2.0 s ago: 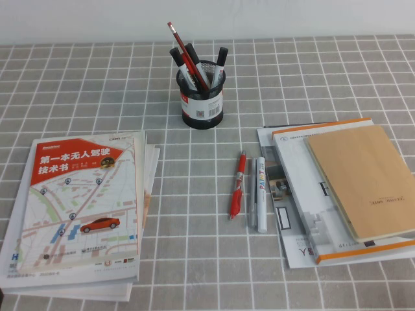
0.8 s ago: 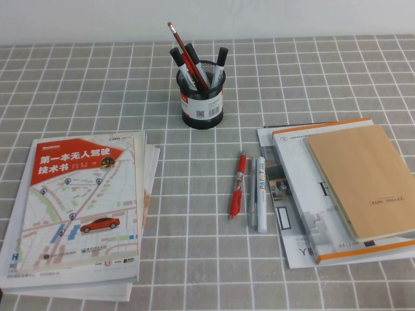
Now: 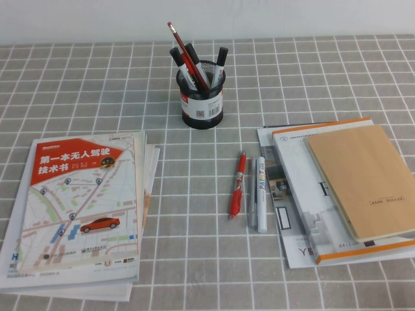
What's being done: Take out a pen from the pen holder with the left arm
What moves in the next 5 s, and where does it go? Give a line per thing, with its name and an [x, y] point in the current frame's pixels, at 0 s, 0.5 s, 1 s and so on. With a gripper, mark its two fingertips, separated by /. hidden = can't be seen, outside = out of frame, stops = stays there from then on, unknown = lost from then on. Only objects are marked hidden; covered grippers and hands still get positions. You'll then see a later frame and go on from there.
white marker with black cap: [191, 82] [191, 82] [191, 82] [191, 82] [191, 82] [191, 82] [191, 82] [189, 77] [188, 50] [164, 40] [154, 99]
black robot gripper: outside outside outside [143, 87]/[135, 52] [162, 58]/[157, 27] [172, 74]/[167, 47] [179, 69]/[178, 55] [176, 61]/[176, 49] [174, 27]/[175, 17] [154, 4]/[162, 2] [154, 60]/[164, 59]

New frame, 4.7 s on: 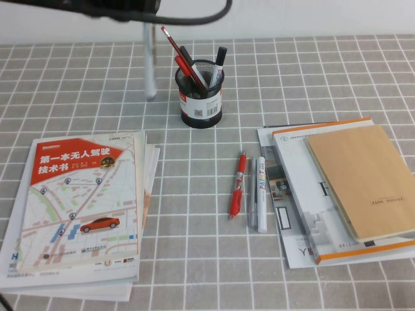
white marker with black cap: [149, 51] [156, 123] [164, 195] [206, 181] [222, 176] [224, 182] [228, 181] stops
black robot gripper: [144, 9]/[154, 8] [159, 86]/[168, 85] [174, 163]/[183, 163] [211, 151]/[220, 151] [227, 148]/[236, 149] [229, 157]/[238, 158] [226, 156]/[242, 158] [218, 125]/[238, 128] [209, 84]/[230, 88] [132, 151]/[148, 134] [69, 204]/[74, 187]

